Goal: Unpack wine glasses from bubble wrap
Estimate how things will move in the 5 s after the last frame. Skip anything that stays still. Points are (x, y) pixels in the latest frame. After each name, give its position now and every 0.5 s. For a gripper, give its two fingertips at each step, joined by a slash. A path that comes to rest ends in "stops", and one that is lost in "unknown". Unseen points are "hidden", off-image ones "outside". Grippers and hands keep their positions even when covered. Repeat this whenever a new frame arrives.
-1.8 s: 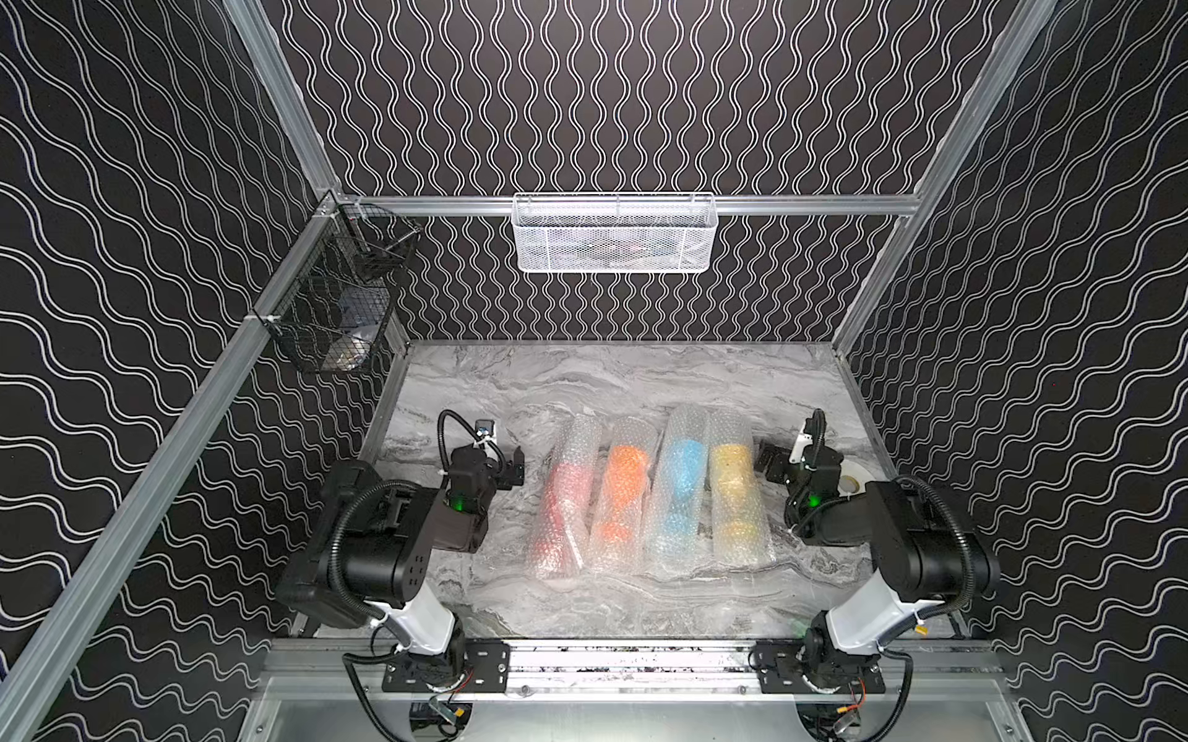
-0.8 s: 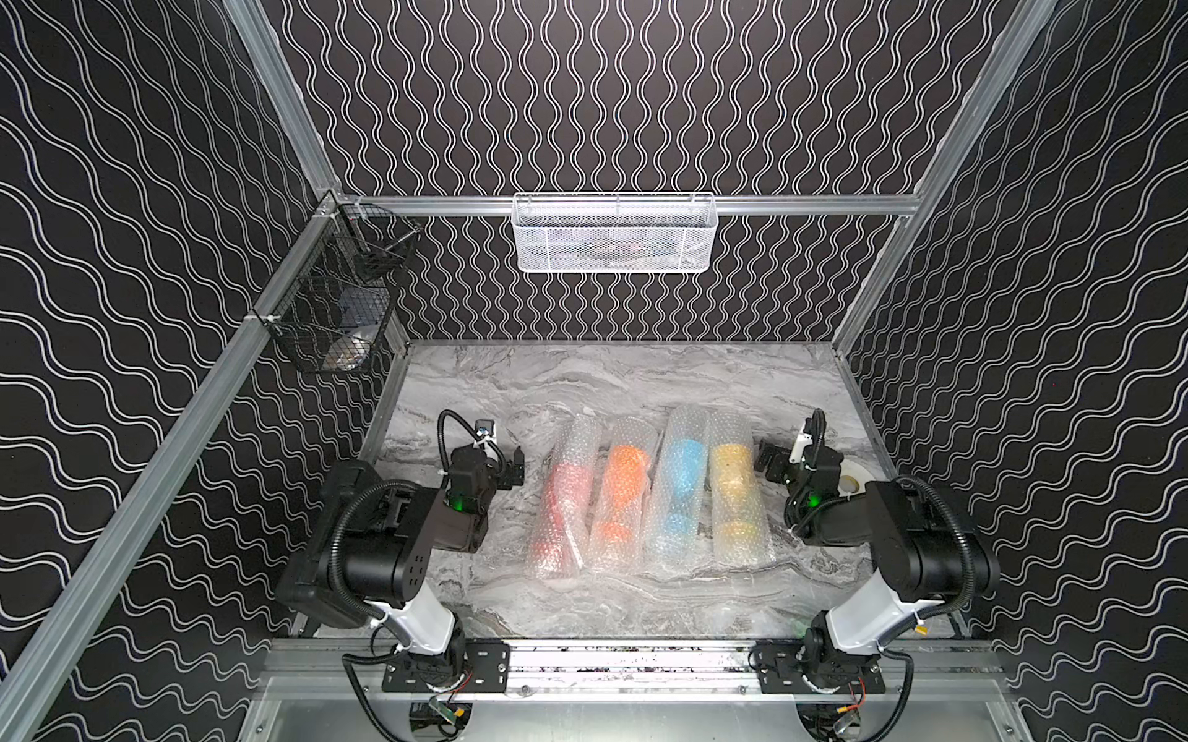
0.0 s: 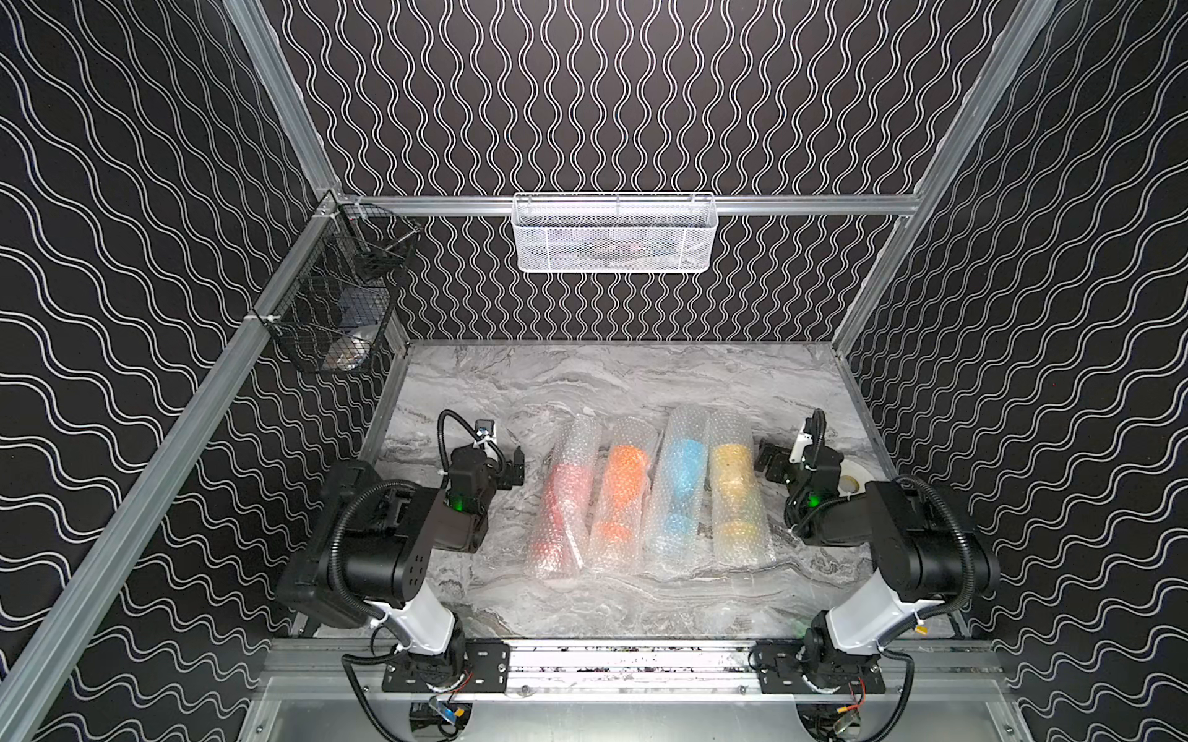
robot's left gripper: (476, 446)/(519, 450) (475, 444)/(518, 448) (475, 403)/(520, 400) (516, 412)/(551, 401) (505, 435)/(536, 415) (529, 454)/(568, 442) (501, 464)/(541, 450) (498, 477)/(535, 460) (499, 477)/(534, 459) stops
robot's right gripper: (764, 442)/(806, 452) (767, 438)/(810, 448) (785, 395)/(828, 414) (745, 415)/(781, 436) (731, 459)/(768, 480) (712, 456)/(753, 471) (629, 469)/(671, 471) (558, 487)/(595, 480) (553, 492)/(582, 481) (552, 498)/(574, 487) (565, 494)/(570, 491)

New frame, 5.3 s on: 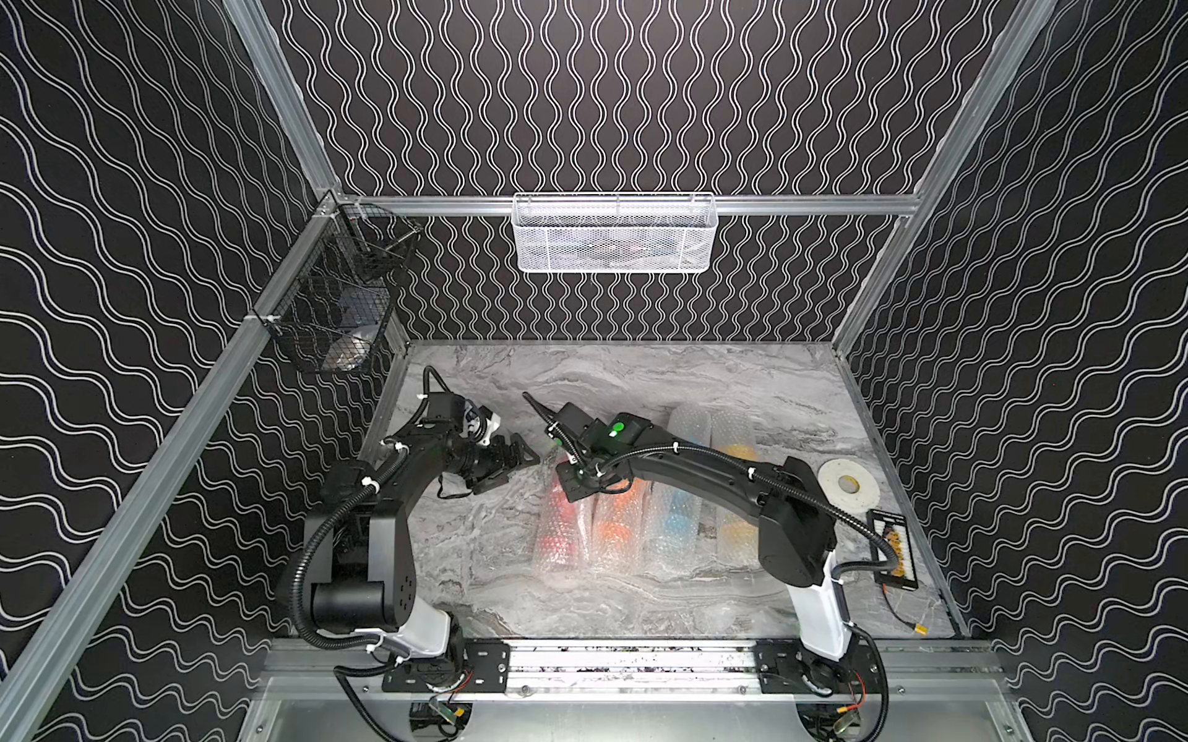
red wine glass: (561, 506) (559, 484) (563, 480) (569, 476) (577, 474) (579, 469) (573, 466) (567, 467) stops
clear bubble wrap sheet: (566, 490) (562, 473) (566, 470) (571, 467) (577, 466) (579, 460) (576, 457) (571, 458) stops
robot's left gripper: (509, 479)/(539, 460) (520, 476)/(544, 459) (528, 475)/(547, 461) (546, 471)/(563, 461) (557, 466)/(572, 460) (570, 460)/(576, 457) (568, 455)/(569, 455) stops
robot's right gripper: (576, 485)/(578, 485) (565, 462)/(567, 462) (570, 461)/(571, 461) (582, 456)/(583, 456) (588, 459)/(589, 459) (592, 453)/(593, 453) (591, 448)/(593, 449) (579, 445)/(589, 444) stops

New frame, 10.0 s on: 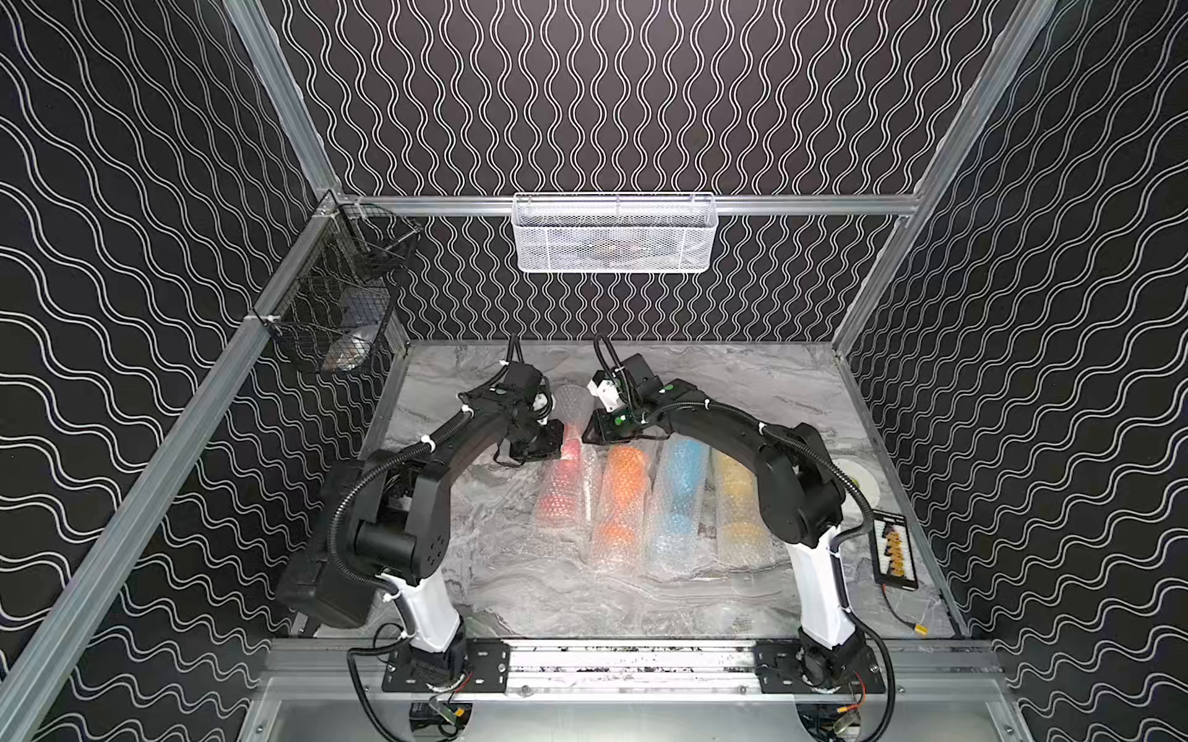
red wine glass: (564, 469) (564, 472) (564, 469) (564, 467) (560, 466) (558, 466) (556, 466) (551, 463) (543, 448) (536, 423) (534, 407)
clear bubble wrap sheet: (568, 458) (568, 462) (568, 459) (568, 456) (565, 454) (562, 453) (562, 453) (558, 453) (553, 440) (546, 416) (544, 402)
robot's left gripper: (559, 455)/(560, 455) (560, 455)/(560, 455) (560, 455)/(560, 455) (559, 453)/(560, 453) (554, 451)/(555, 451) (549, 451)/(550, 451) (543, 454)/(543, 454) (534, 461)/(535, 461) (525, 442)/(526, 441) (518, 418)/(519, 418) (513, 398)/(514, 397)
robot's right gripper: (583, 439)/(592, 438) (575, 443)/(586, 441) (583, 444)/(585, 444) (588, 443)/(589, 443) (588, 440)/(588, 440) (587, 440)/(587, 440) (589, 439)/(589, 439) (594, 436)/(594, 436) (581, 424)/(582, 424) (564, 401)/(565, 401) (575, 379)/(576, 379)

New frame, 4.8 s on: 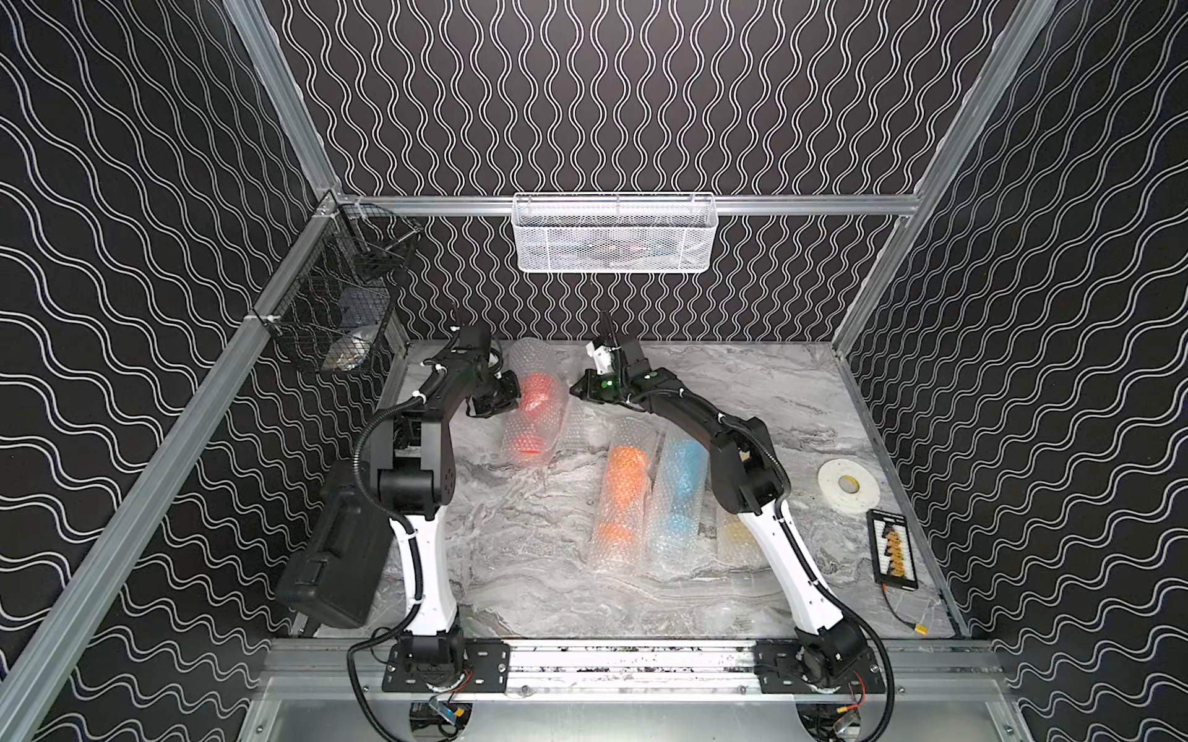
robot's left gripper: (516, 405)/(517, 404) (512, 388)/(513, 388) (504, 376)/(512, 372) (511, 394)/(520, 390) (542, 397)/(554, 395) (549, 407)/(561, 406) (521, 409)/(534, 407) (500, 390)/(514, 388) (542, 404)/(556, 403) (495, 405)/(508, 403) (490, 418)/(500, 416)
robot's right gripper: (570, 390)/(571, 390) (577, 379)/(578, 380) (575, 377)/(581, 380) (577, 377)/(587, 380) (580, 383)/(591, 387) (574, 404)/(585, 407) stops

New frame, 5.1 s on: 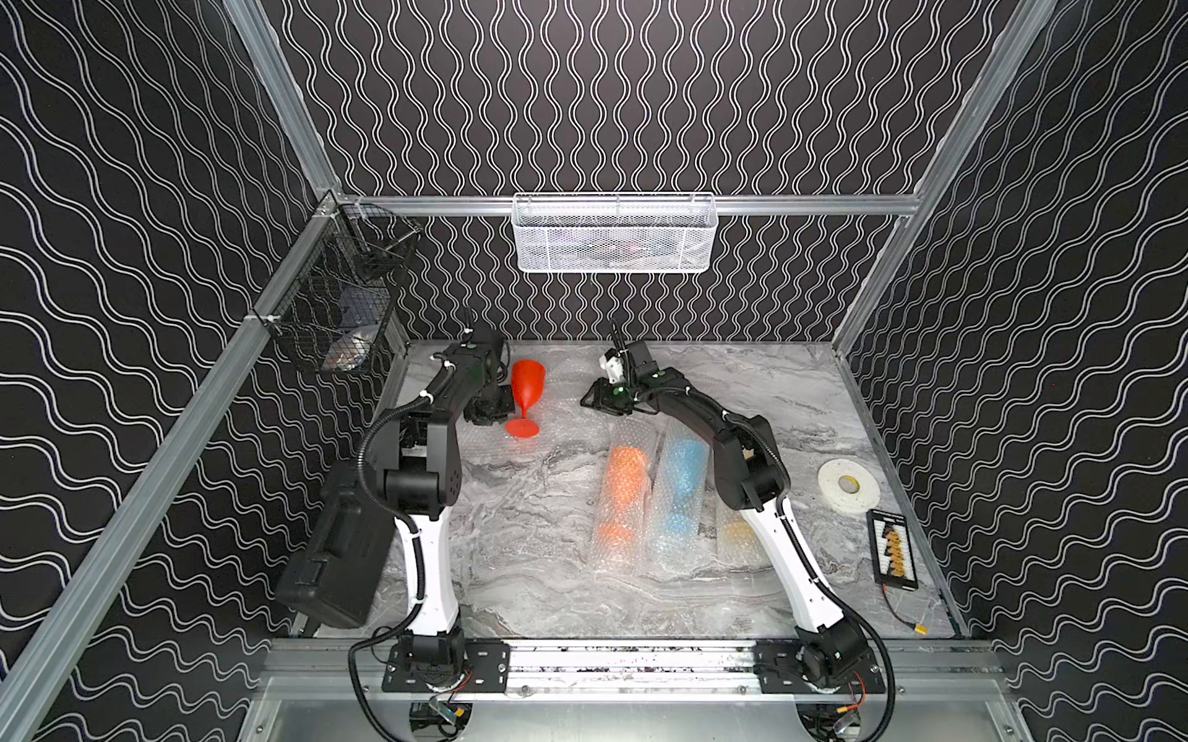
robot's left gripper: (491, 422)/(500, 421) (485, 424)/(494, 420) (465, 413)/(473, 409) (460, 407)/(472, 401) (530, 407)/(542, 404) (557, 421)/(569, 420) (552, 410)/(563, 408) (548, 400)/(563, 399) (501, 382)/(531, 380) (493, 388)/(530, 387) (497, 396)/(529, 396)
robot's right gripper: (580, 402)/(591, 405) (578, 396)/(589, 399) (583, 392)/(595, 394) (574, 397)/(586, 400) (592, 390)/(603, 393) (615, 382)/(627, 386) stops

